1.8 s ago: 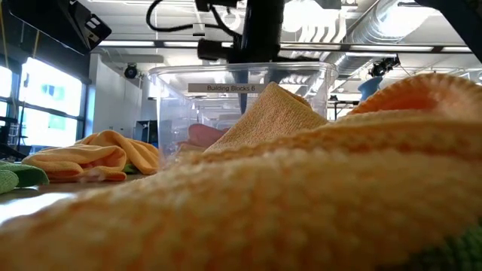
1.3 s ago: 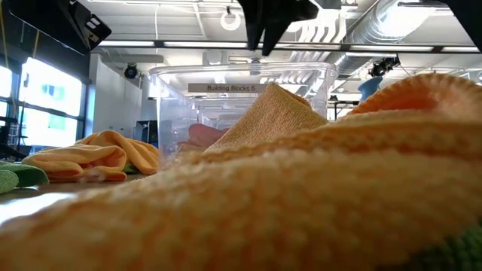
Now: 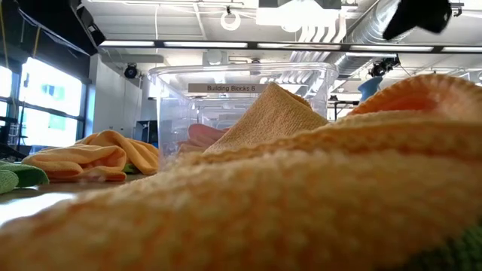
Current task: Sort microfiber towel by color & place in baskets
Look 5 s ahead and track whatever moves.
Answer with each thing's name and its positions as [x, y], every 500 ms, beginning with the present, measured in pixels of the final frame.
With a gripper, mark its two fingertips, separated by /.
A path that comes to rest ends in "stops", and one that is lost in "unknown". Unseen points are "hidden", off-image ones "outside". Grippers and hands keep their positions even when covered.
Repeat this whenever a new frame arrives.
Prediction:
orange microfiber towel: hidden hidden hidden hidden hidden hidden hidden hidden hidden [21, 64] [64, 37]
green microfiber towel: [20, 176] [20, 176] [20, 176] [20, 176] [20, 176] [20, 176] [20, 176] [20, 176] [20, 176] [20, 176] [29, 126]
robot's left gripper: [96, 55]/[96, 55] [107, 76]/[107, 76] [111, 92]/[111, 92] [95, 91]/[95, 91] [29, 41]/[29, 41] outside outside outside outside outside outside
robot's right gripper: [386, 38]/[386, 38] [416, 76]/[416, 76] [418, 97]/[417, 97] [415, 96]/[415, 96] [415, 97]/[415, 97] [409, 96]/[409, 96] stops

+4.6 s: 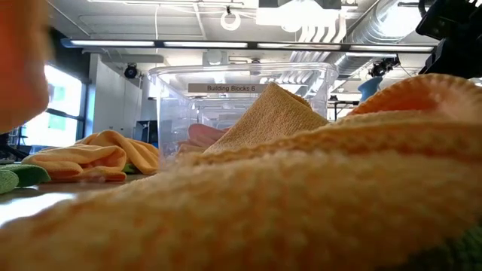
orange microfiber towel: [21, 64] [75, 30] [128, 36] [176, 40] [215, 41] [246, 46] [243, 65] [238, 78] [229, 108] [226, 126] [224, 137]
green microfiber towel: [20, 176] [32, 113] [54, 137] [68, 152] stops
robot's left gripper: outside outside outside outside outside outside outside [234, 10]/[234, 10] [243, 80]/[243, 80] [244, 133]/[244, 133] [249, 174]/[253, 174]
robot's right gripper: [407, 95]/[407, 95] [407, 95]/[407, 95] [407, 95]/[407, 95] [398, 92]/[398, 92] [398, 93]/[398, 93] [403, 101]/[403, 101] [412, 108]/[412, 108] [416, 112]/[416, 112] stops

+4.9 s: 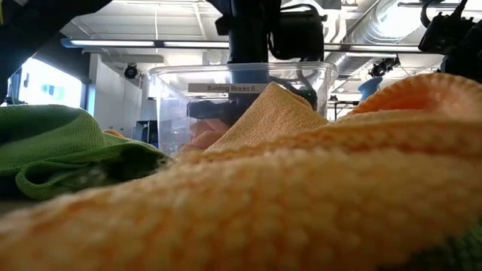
orange microfiber towel: [224, 137] [223, 136] [224, 127] stops
green microfiber towel: [68, 152] [68, 152] [68, 152] [68, 152] [68, 152] [68, 152] [68, 152] [68, 152] [68, 152] [68, 152] [76, 162]
robot's left gripper: [250, 168]/[251, 168] [245, 169]/[260, 168] [247, 104]/[262, 101] [235, 52]/[246, 47] [225, 22]/[225, 22] [161, 26]/[161, 26] [118, 51]/[118, 51] [98, 58]/[98, 58] [101, 86]/[98, 74] [81, 82]/[77, 68] [22, 164]/[15, 167]
robot's right gripper: [417, 112]/[417, 112] [421, 114]/[421, 114] [422, 114]/[422, 114] [421, 113]/[421, 113] [401, 93]/[401, 93] [380, 58]/[380, 59] [370, 40]/[370, 40] [435, 62]/[435, 62] [477, 102]/[477, 102] [475, 111]/[475, 111] [457, 97]/[457, 97]

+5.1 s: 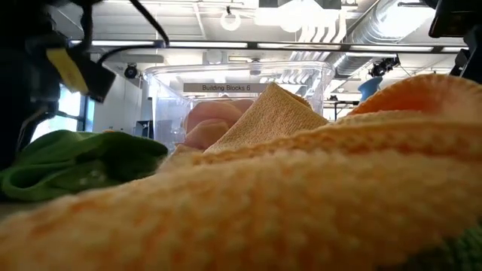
green microfiber towel: [78, 164] [77, 157] [91, 106] [105, 56] [196, 48] [249, 67] [253, 90] hidden hidden hidden hidden
robot's left gripper: [12, 179]/[4, 184] [11, 141]/[11, 141] [39, 33]/[39, 33] [103, 26]/[103, 26] [183, 33]/[183, 33] [238, 55]/[238, 55] [254, 87]/[254, 87] [243, 123]/[243, 123] [251, 123]/[253, 122] [254, 120]/[260, 117] [251, 83]/[257, 79]
robot's right gripper: [457, 97]/[457, 97] [459, 101]/[459, 101] [451, 101]/[451, 101] [430, 96]/[430, 96] [416, 90]/[416, 90] [403, 86]/[403, 86] [400, 89]/[400, 89] [398, 91]/[398, 91] [401, 93]/[401, 93] [402, 94]/[402, 94] [405, 96]/[405, 96]

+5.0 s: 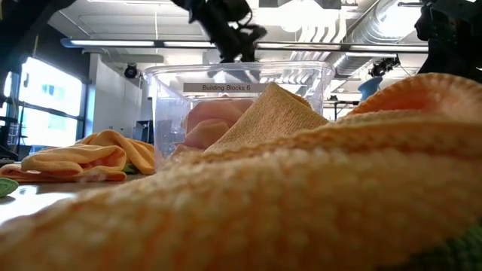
orange microfiber towel: [279, 188] [279, 188] [279, 188] [279, 188] [279, 188] [279, 188] [279, 188] [279, 188] [279, 188] [312, 119] [285, 60]
robot's left gripper: [251, 83]/[257, 79] [252, 58]/[252, 57] [246, 26]/[246, 26] [220, 4]/[220, 4] [122, 18]/[122, 18] [41, 37]/[41, 37] [26, 50]/[26, 49] [26, 46]/[26, 46] [26, 45]/[26, 45] [22, 44]/[22, 44] [37, 48]/[37, 48]
robot's right gripper: [405, 96]/[405, 96] [414, 98]/[414, 98] [421, 101]/[421, 101] [404, 82]/[404, 82] [404, 35]/[404, 35] [387, 32]/[387, 32] [348, 65]/[350, 66] [302, 82]/[339, 95] [309, 145]/[332, 148] [328, 52]/[328, 52] outside

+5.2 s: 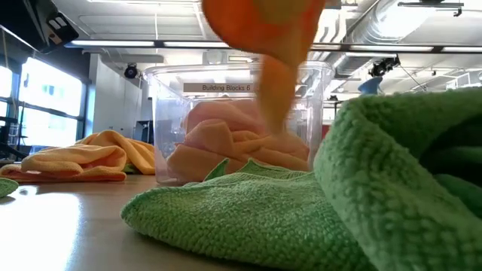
orange microfiber towel: [226, 126] [226, 126] [226, 128] [226, 134] [226, 139] [226, 147] [226, 146] stops
orange microfiber towel: [268, 39] [214, 21] [241, 59] [241, 87] [241, 114] [244, 129] [248, 126] [250, 120] stops
robot's left gripper: [46, 50]/[46, 50] [46, 50]/[46, 50] [53, 51]/[53, 51] [54, 51]/[54, 51] [54, 51]/[54, 51] [55, 51]/[55, 51] [55, 51]/[55, 51] [55, 51]/[55, 51] [56, 50]/[56, 50] [78, 57]/[78, 57] [118, 67]/[118, 64]
robot's right gripper: outside outside outside [219, 67]/[219, 67] [233, 114]/[234, 115] [236, 153]/[237, 153] [239, 135]/[241, 135] [243, 85]/[260, 89] [284, 40]/[302, 47] [344, 17]/[344, 17] [423, 60]/[423, 60]

